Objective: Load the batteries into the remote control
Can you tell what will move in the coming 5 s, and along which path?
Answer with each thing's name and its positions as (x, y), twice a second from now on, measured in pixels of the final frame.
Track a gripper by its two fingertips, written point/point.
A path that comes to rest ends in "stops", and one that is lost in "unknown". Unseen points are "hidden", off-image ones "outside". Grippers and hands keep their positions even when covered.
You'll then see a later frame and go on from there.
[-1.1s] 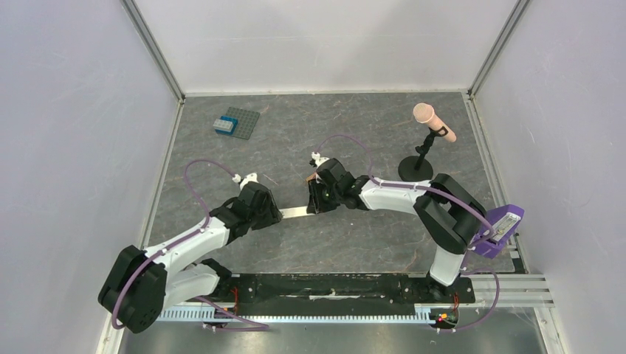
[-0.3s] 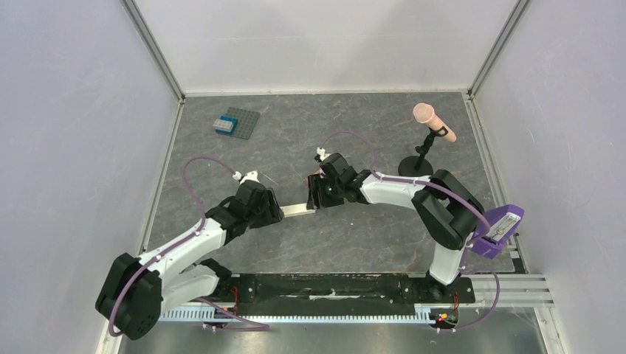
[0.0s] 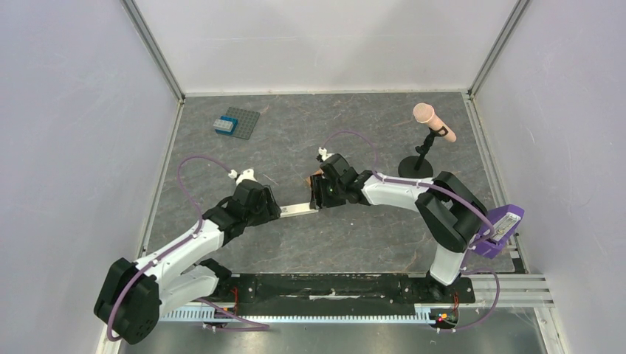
white remote control: (294, 210) (295, 209) (296, 209) (296, 208) (297, 207) (299, 205) (302, 205) (303, 205) stops
robot's left gripper: (263, 214)/(279, 210) (268, 215)/(282, 210) (273, 213)/(282, 209) (274, 211)/(282, 208) (276, 209)/(283, 206) (278, 204)/(284, 202) (281, 188)/(295, 185) (264, 178)/(281, 174) (245, 180)/(263, 175) (237, 189)/(254, 185) (224, 200)/(242, 192)
robot's right gripper: (313, 206)/(326, 203) (313, 206)/(321, 204) (312, 206)/(318, 205) (311, 206)/(318, 205) (311, 206)/(320, 206) (310, 206)/(322, 205) (316, 214)/(339, 210) (319, 218)/(336, 201) (315, 208)/(322, 198) (316, 227)/(324, 219) (332, 203)/(358, 189)

